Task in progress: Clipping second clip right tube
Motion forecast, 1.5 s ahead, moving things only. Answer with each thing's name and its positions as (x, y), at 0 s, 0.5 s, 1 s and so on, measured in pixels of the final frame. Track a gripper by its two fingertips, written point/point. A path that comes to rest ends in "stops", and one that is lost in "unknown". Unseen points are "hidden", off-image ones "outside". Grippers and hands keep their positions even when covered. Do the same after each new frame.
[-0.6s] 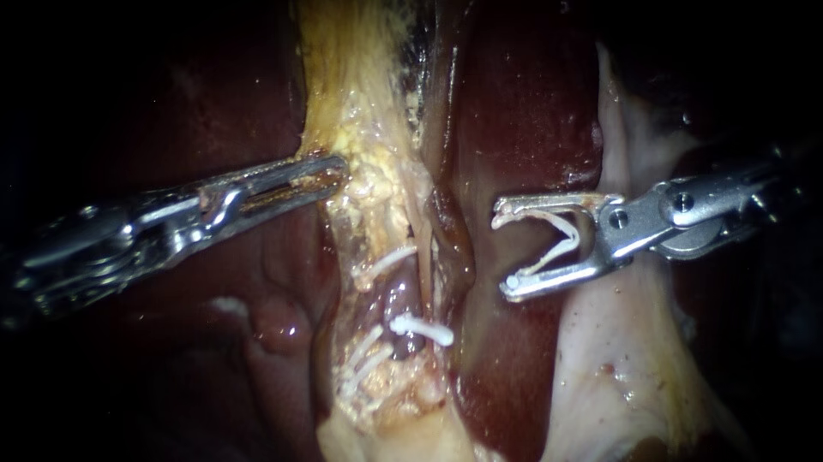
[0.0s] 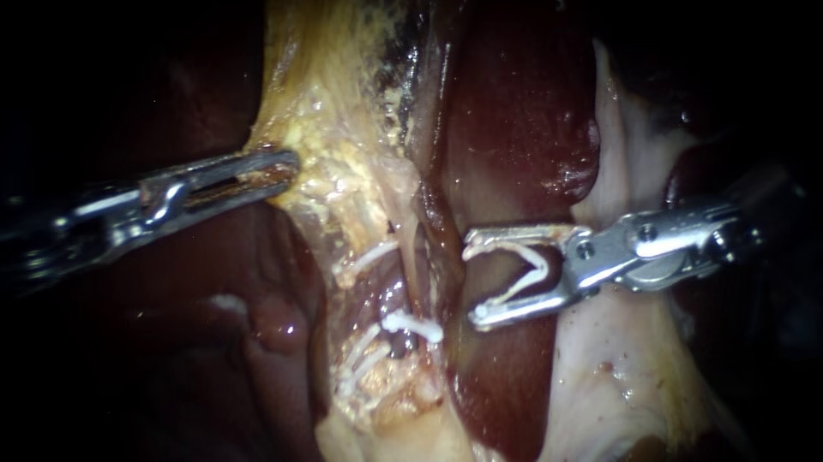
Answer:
white surgical clip: (507, 277) (444, 309) (413, 305) (395, 309)
yellowish gallbladder tissue: (346, 117) (329, 118) stops
left gripper: (296, 158)/(294, 176) (267, 166)/(265, 187) stops
right gripper: (467, 239)/(475, 321) (410, 278)/(413, 348) (381, 276)/(381, 343) (364, 286)/(361, 340)

